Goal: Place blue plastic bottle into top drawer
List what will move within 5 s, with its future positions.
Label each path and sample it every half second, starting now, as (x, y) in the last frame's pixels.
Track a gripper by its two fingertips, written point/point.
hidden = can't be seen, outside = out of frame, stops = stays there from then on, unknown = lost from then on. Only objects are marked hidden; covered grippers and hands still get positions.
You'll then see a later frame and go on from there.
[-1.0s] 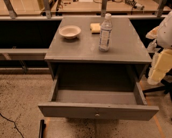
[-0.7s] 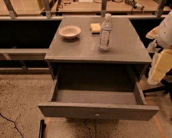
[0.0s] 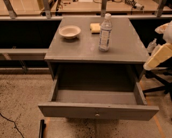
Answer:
clear plastic bottle with blue label: (106, 34) (106, 34) (106, 34) (106, 34) (106, 34) (106, 34) (106, 34) (106, 34) (106, 33) (113, 33) (121, 39)
robot gripper: (146, 67)/(156, 30) (140, 54)/(157, 25) (134, 49)/(152, 25) (123, 47)/(141, 28) (113, 46)/(131, 31) (107, 44)/(122, 30) (105, 42)/(116, 26) (104, 40)/(111, 25) (103, 36)/(108, 26) (110, 37)/(116, 28) (118, 43)/(124, 34)

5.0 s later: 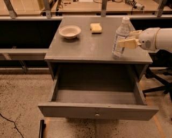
clear plastic bottle with blue label: (121, 39) (119, 41) (114, 48) (112, 60) (112, 73) (111, 82) (110, 84) stops
robot gripper: (118, 43)/(124, 34) (116, 46)/(123, 37) (112, 53)/(119, 43) (110, 65)/(117, 55) (110, 78)/(115, 67) (110, 87)/(114, 76) (108, 89)/(112, 78) (107, 91)/(112, 78) (107, 91)/(114, 76) (108, 98)/(119, 72) (110, 90)/(119, 71)

